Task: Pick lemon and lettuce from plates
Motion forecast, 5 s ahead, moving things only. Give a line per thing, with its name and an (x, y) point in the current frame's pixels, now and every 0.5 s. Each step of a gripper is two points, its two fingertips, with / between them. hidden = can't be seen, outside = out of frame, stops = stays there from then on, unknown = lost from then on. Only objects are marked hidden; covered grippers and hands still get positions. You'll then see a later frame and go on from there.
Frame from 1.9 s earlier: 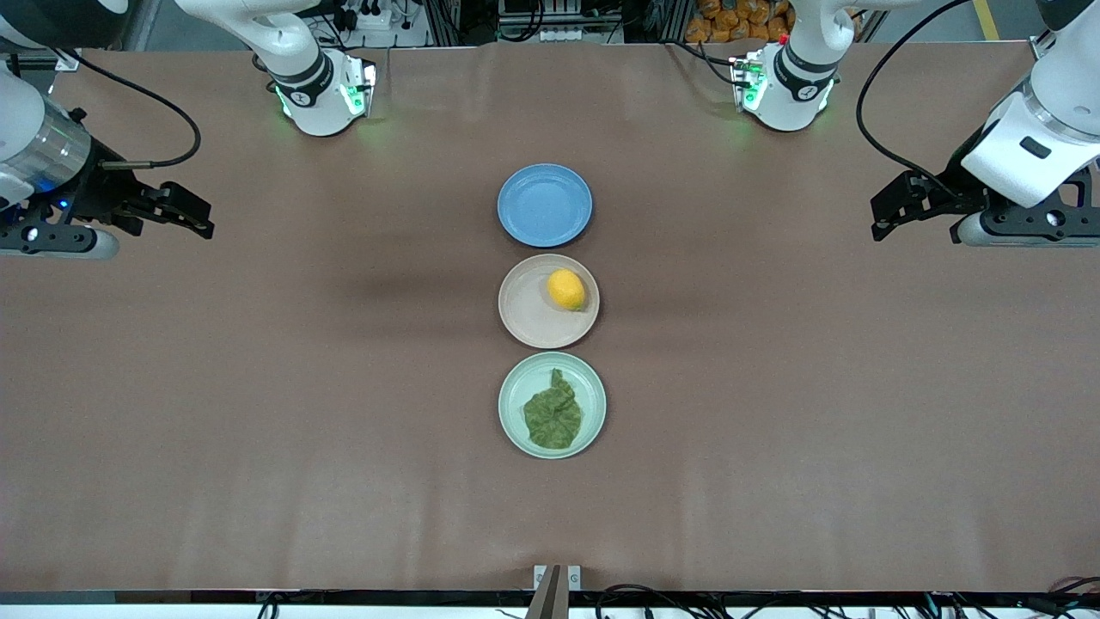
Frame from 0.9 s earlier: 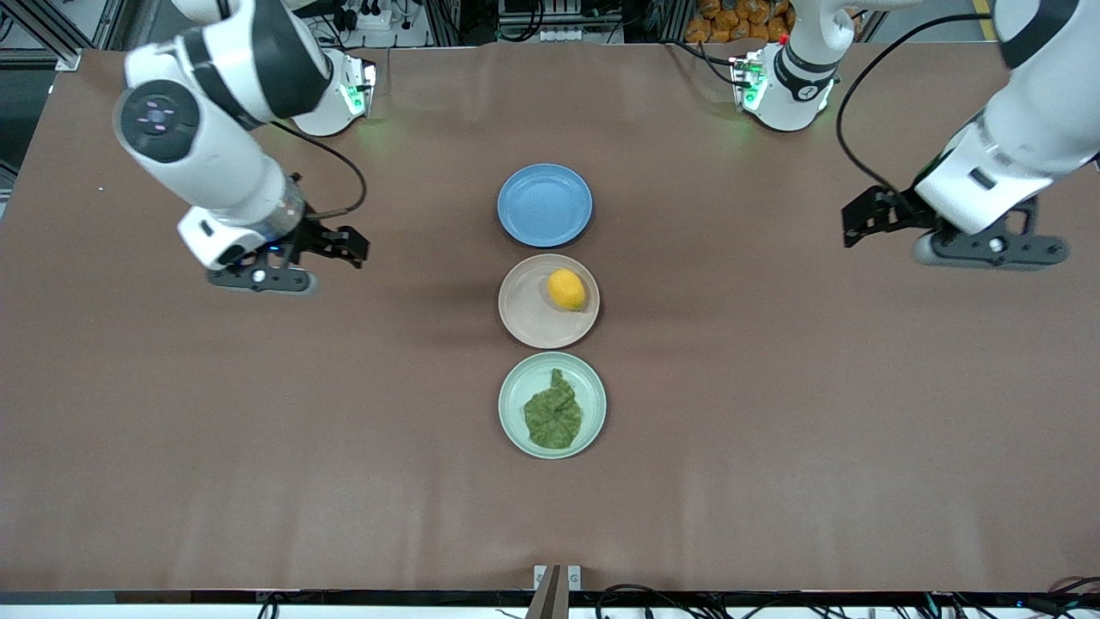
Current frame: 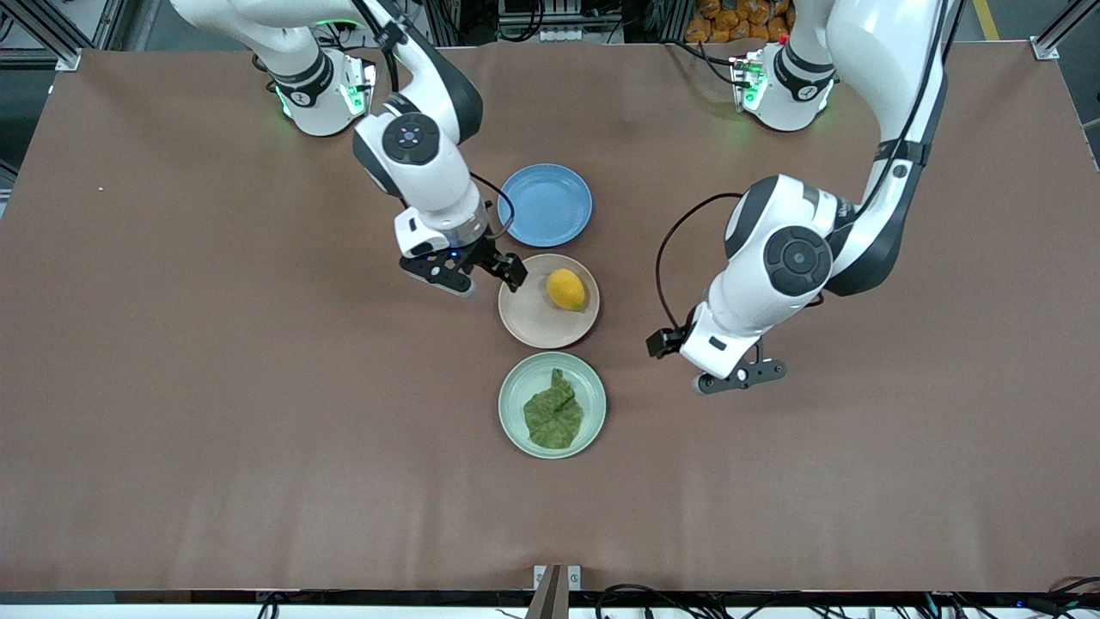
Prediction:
robot's left gripper: (660, 352)/(711, 342) (608, 396)/(652, 383) (569, 403)/(612, 391) (551, 397)/(591, 388) (543, 392)/(584, 385) (543, 393)/(583, 385) (543, 396)/(584, 388) (535, 395)/(576, 389) (538, 396)/(565, 391) (550, 395)/(551, 395) (557, 395)/(558, 395)
robot's right gripper: (469, 271)/(511, 287) (501, 278)/(538, 297) (504, 280)/(545, 292) (488, 280)/(532, 286) (497, 273)/(541, 277) stops

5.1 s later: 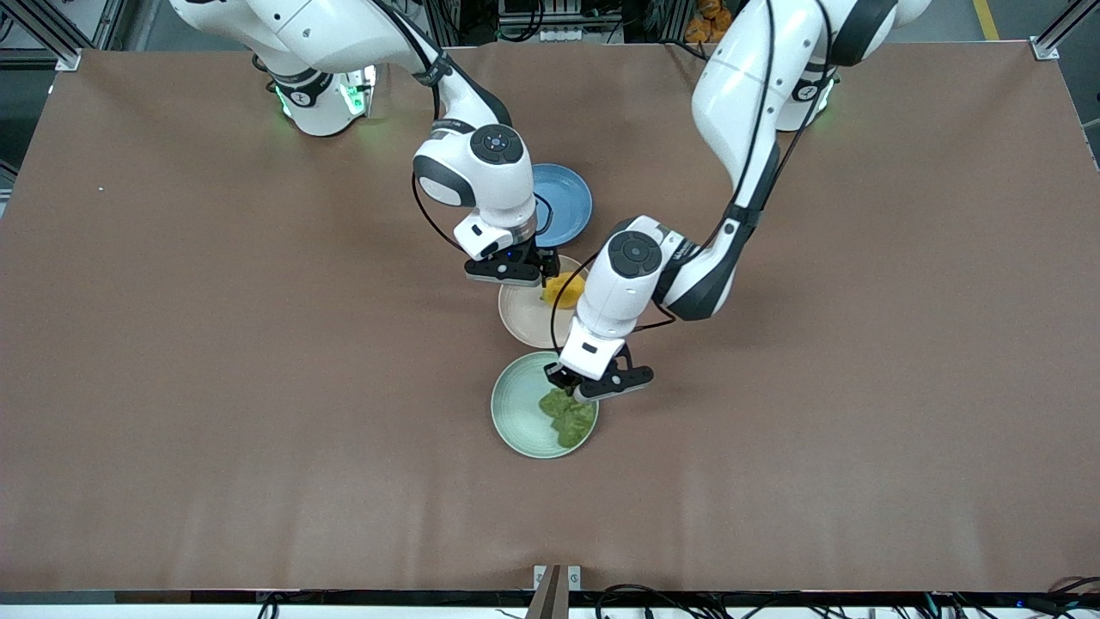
yellow lemon: (562, 291) (564, 292) (562, 292) (562, 292) (562, 293) (563, 294) (563, 295) (548, 301) (484, 301) (381, 298) (292, 309)
green lettuce leaf: (567, 413) (613, 397) (689, 383) (759, 362) (803, 345) (817, 334) (795, 330) (784, 335) stops
robot's left gripper: (567, 392)/(568, 392) (616, 374)/(617, 374) (698, 359)/(699, 359) (771, 342)/(772, 342) (819, 329)/(820, 329) (830, 319)/(831, 319) (811, 309)/(819, 310) (792, 305)/(836, 311) (836, 298)/(895, 304) (891, 278)/(954, 278) (888, 246)/(952, 246)
robot's right gripper: (498, 279)/(543, 284) (519, 290)/(564, 297) (531, 287)/(569, 306) (542, 280)/(573, 306) (547, 282)/(574, 309) (552, 277)/(578, 302) (555, 281)/(577, 301) (543, 292)/(567, 312) (486, 288)/(517, 305) (360, 284)/(396, 290) (273, 300)/(308, 298)

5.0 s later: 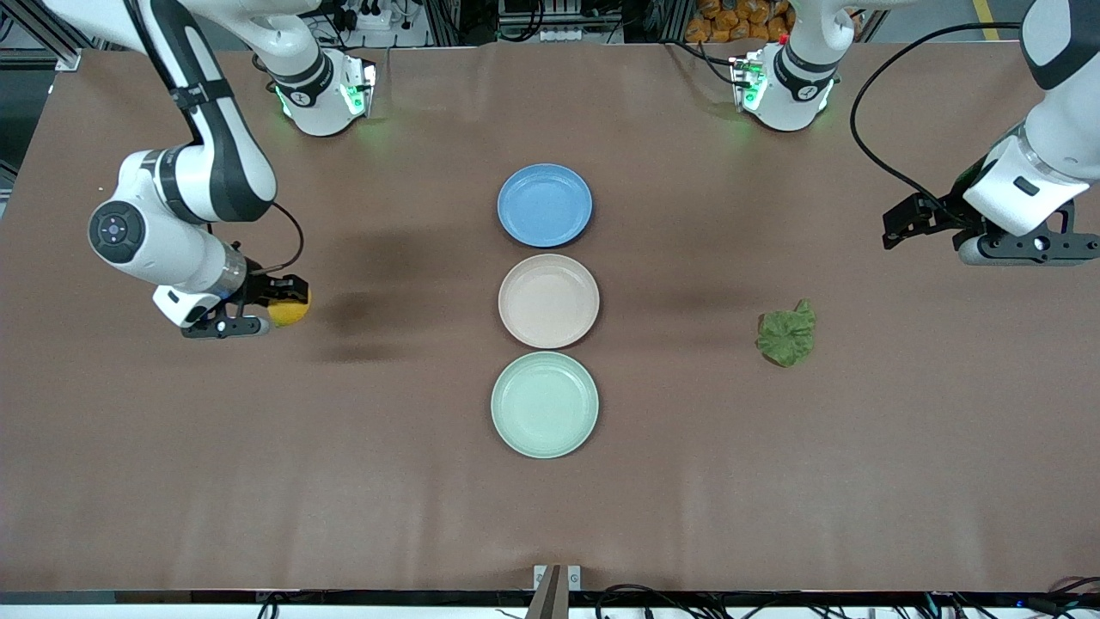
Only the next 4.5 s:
yellow lemon: (287, 309) (276, 321) stops
robot's left gripper: (888, 245)/(952, 246) (902, 241)/(972, 242) (914, 201)/(991, 207) (902, 201)/(980, 210) (910, 202)/(988, 210) stops
robot's right gripper: (270, 301)/(305, 299) (259, 319)/(291, 314) (266, 329)/(299, 324) (230, 312)/(276, 308) (228, 303)/(277, 303) (261, 301)/(313, 308) (228, 302)/(283, 310) (106, 252)/(165, 260) (43, 214)/(113, 221) (42, 214)/(112, 220)

